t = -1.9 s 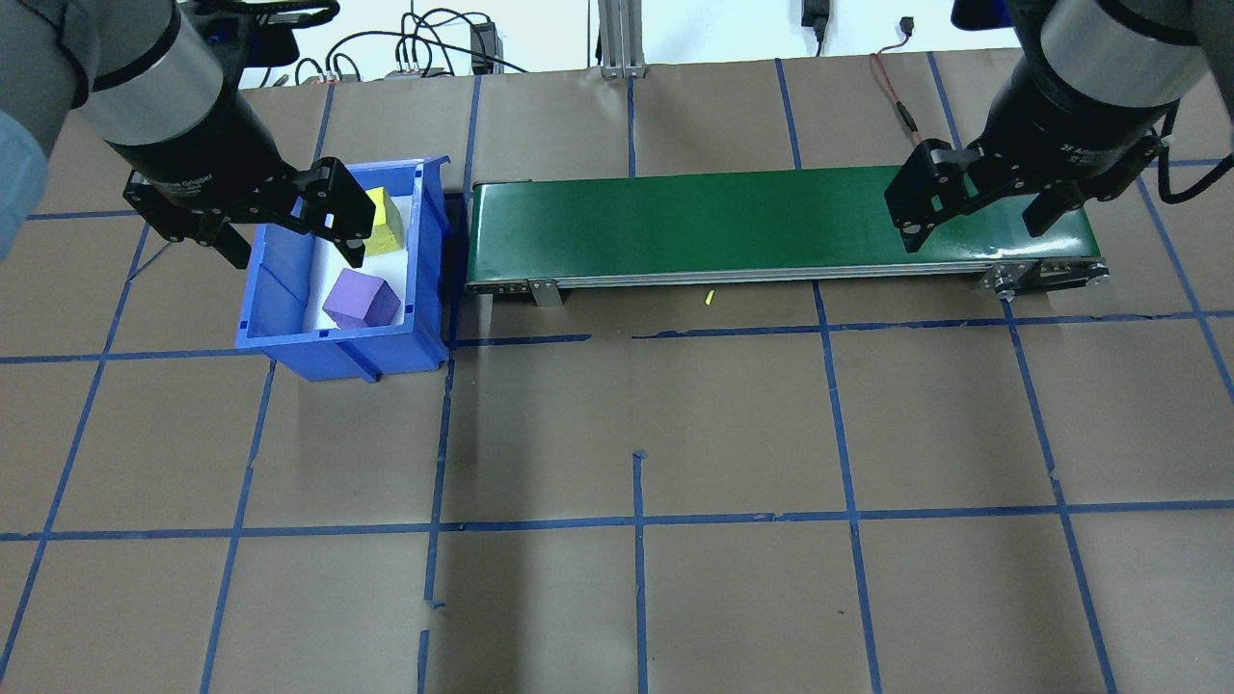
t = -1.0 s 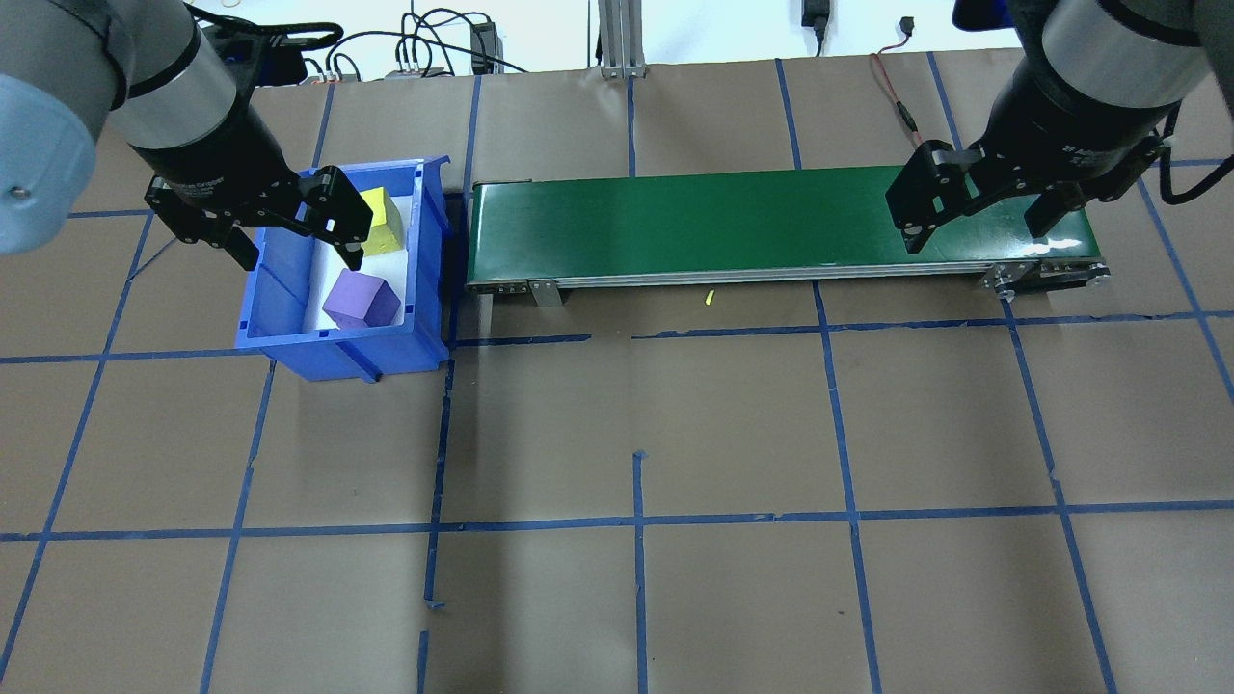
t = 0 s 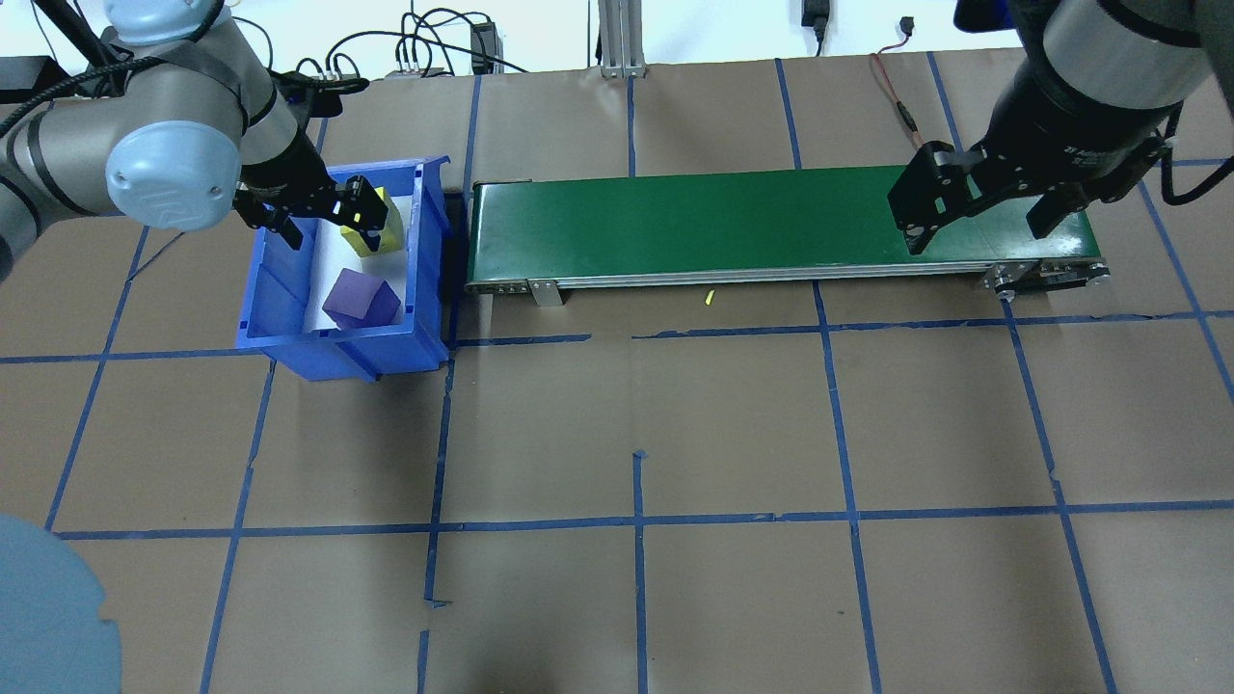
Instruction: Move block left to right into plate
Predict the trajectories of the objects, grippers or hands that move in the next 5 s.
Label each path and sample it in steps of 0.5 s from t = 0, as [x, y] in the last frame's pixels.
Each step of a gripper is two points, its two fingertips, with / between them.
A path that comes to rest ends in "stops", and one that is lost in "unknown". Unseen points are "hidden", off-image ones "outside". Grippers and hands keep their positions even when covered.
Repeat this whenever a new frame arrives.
purple block: [361, 301] [361, 301] [361, 301] [361, 301] [361, 301] [361, 301] [358, 289] [334, 233] [381, 184] [465, 178] [490, 187]
left gripper: [297, 245]/[374, 247] [311, 266]/[386, 268] [306, 272]/[382, 276] [301, 270]/[378, 274] [308, 282]/[381, 284] [321, 297]/[388, 299] [321, 285]/[382, 289] [296, 224]/[355, 233] [343, 175]/[404, 184] [430, 171]/[486, 180] [455, 179]/[511, 189]

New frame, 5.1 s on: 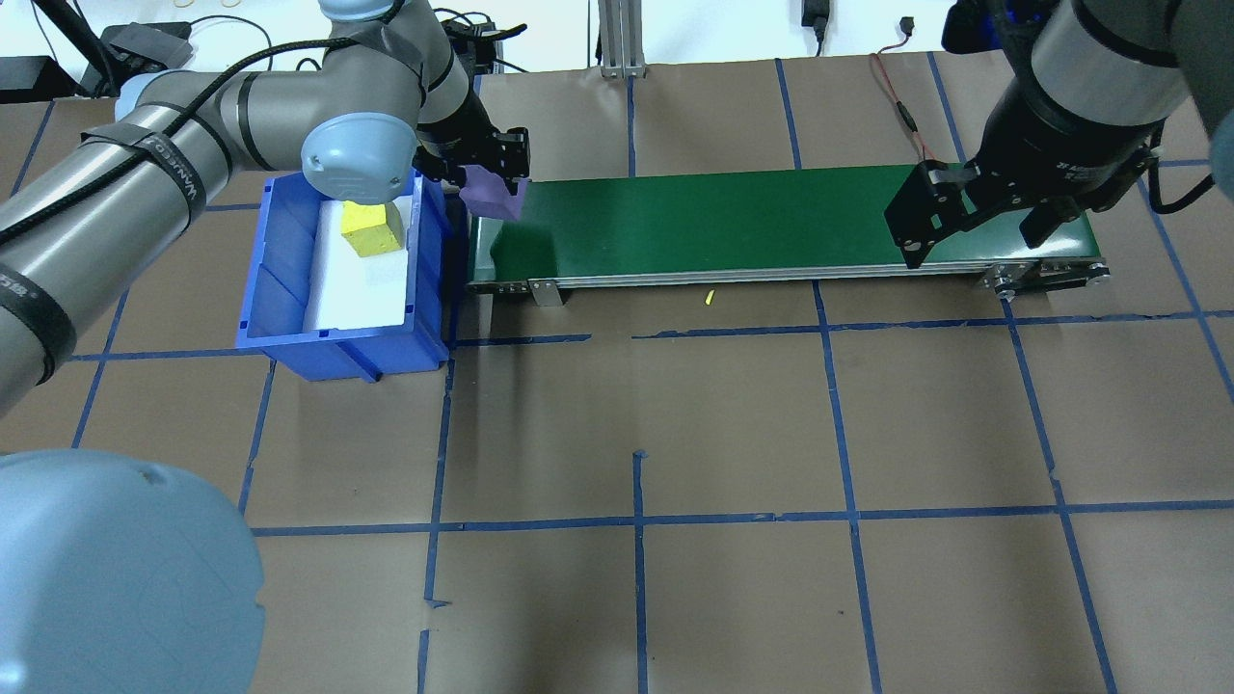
purple block: [494, 189] [492, 189] [490, 189] [495, 202] [517, 223] [539, 223] [558, 219] [590, 218] [613, 218] [639, 216] [667, 216]
yellow block: [372, 222] [372, 222] [372, 222] [372, 222] [372, 222] [372, 222] [372, 222] [372, 222] [372, 222] [369, 222] [349, 211]
left gripper: [459, 181]/[515, 191] [459, 181]/[515, 191] [457, 181]/[515, 191] [461, 196]/[520, 204] [473, 212]/[539, 218] [449, 196]/[527, 201] [394, 175]/[473, 176] [324, 184]/[399, 169] [322, 212]/[393, 195] [334, 221]/[393, 210] [318, 200]/[373, 201]
right gripper: [912, 266]/[1032, 245] [908, 266]/[1028, 245] [910, 264]/[1029, 245] [908, 264]/[1028, 245] [908, 269]/[1028, 248] [906, 266]/[1022, 245] [878, 243]/[987, 226] [799, 189]/[882, 183] [773, 183]/[852, 183] [766, 197]/[843, 201] [755, 194]/[828, 202]

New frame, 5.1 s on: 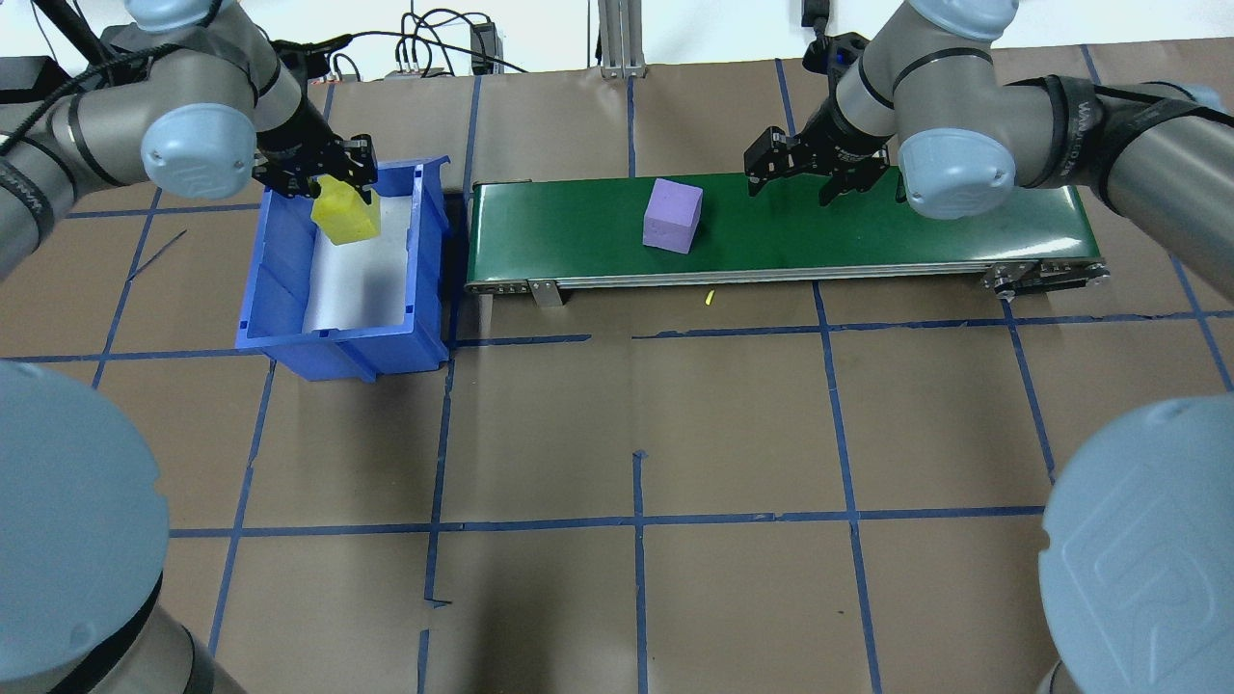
purple block: [673, 216] [699, 214] [719, 214] [747, 212] [768, 211] [793, 211] [825, 212] [959, 199] [1230, 276] hidden hidden
yellow block: [345, 208] [394, 189] [456, 209] [489, 224] [492, 223] [500, 217] [521, 216] [545, 214] [571, 212] [597, 212] [623, 211]
left gripper: [314, 195]/[368, 199] [358, 170]/[417, 179] [422, 190]/[480, 201] [458, 207]/[514, 218] [462, 205]/[517, 216] [456, 193]/[517, 200] [428, 168]/[511, 168] [348, 164]/[447, 164] [301, 181]/[407, 181] [234, 207]/[342, 206] [255, 211]/[364, 212]
right gripper: [752, 193]/[825, 202] [750, 179]/[822, 194] [752, 173]/[821, 193] [752, 179]/[821, 204] [752, 182]/[821, 207] [762, 189]/[829, 207] [794, 212]/[854, 208] [898, 200]/[962, 175] outside outside outside

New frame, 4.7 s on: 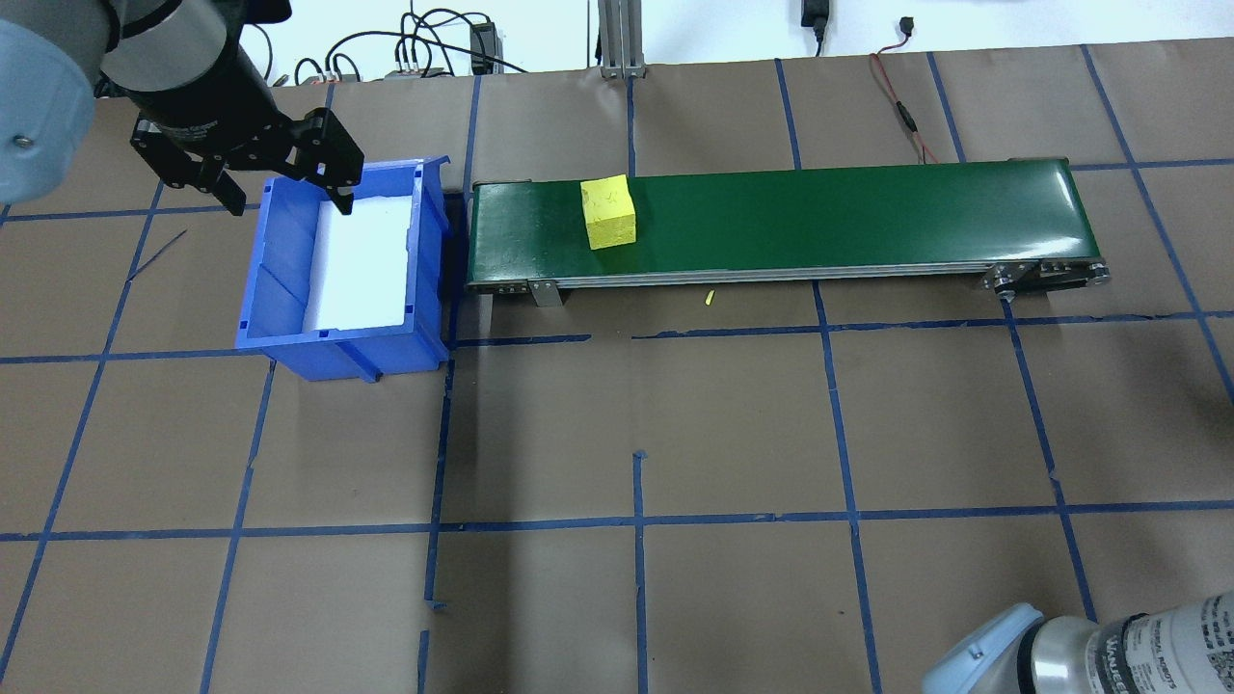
yellow block: [607, 212] [632, 210] [654, 210] [685, 208] [708, 206] [738, 206] [766, 204] [790, 204] [813, 203] [841, 202] [857, 206]
left gripper: [239, 212]/[347, 212] [261, 210]/[371, 212] stops
right gripper: outside outside outside [999, 195]/[1084, 177] [892, 173]/[977, 172] [829, 176]/[904, 181] [822, 177]/[897, 185] [821, 177]/[897, 187] [821, 179]/[895, 188] [820, 189]/[891, 196] [819, 210]/[892, 201]

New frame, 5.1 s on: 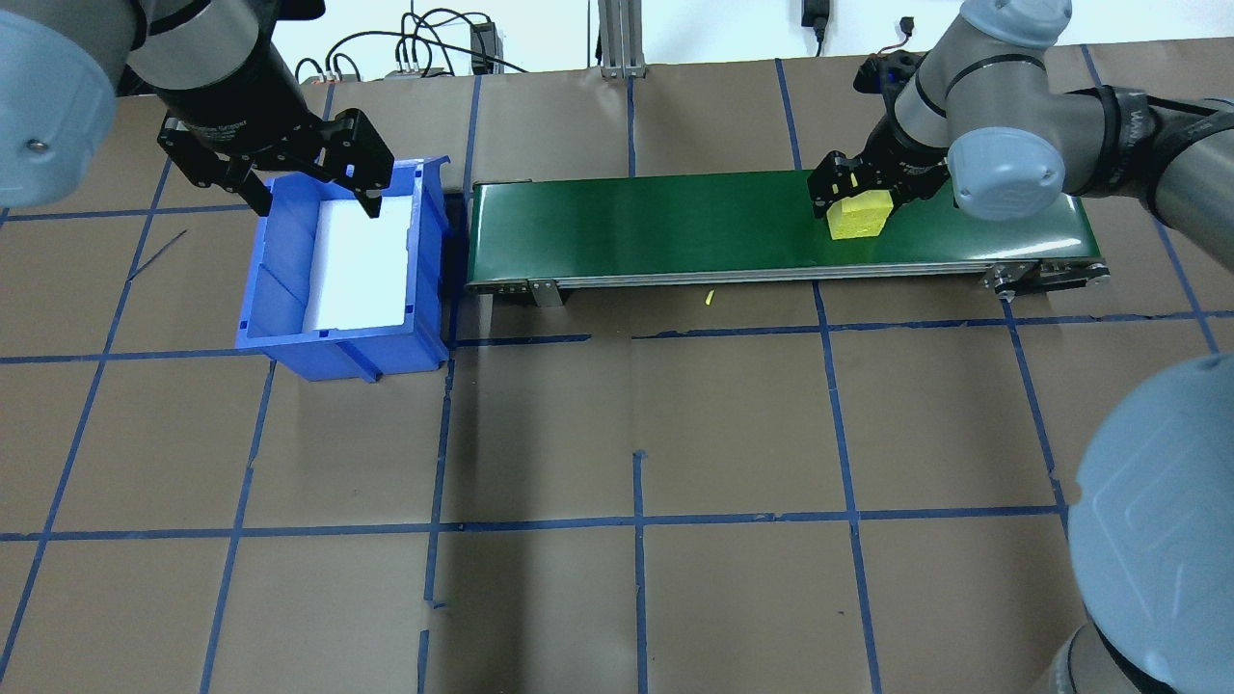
yellow block: [860, 206] [994, 196] [1190, 273] hidden hidden hidden hidden hidden hidden hidden hidden
right gripper: [819, 214]/[893, 202] [982, 219]/[1027, 192] outside outside outside outside outside [1087, 283]/[1199, 272] [1009, 265]/[1129, 258] [833, 256]/[953, 257] [812, 262]/[932, 264]

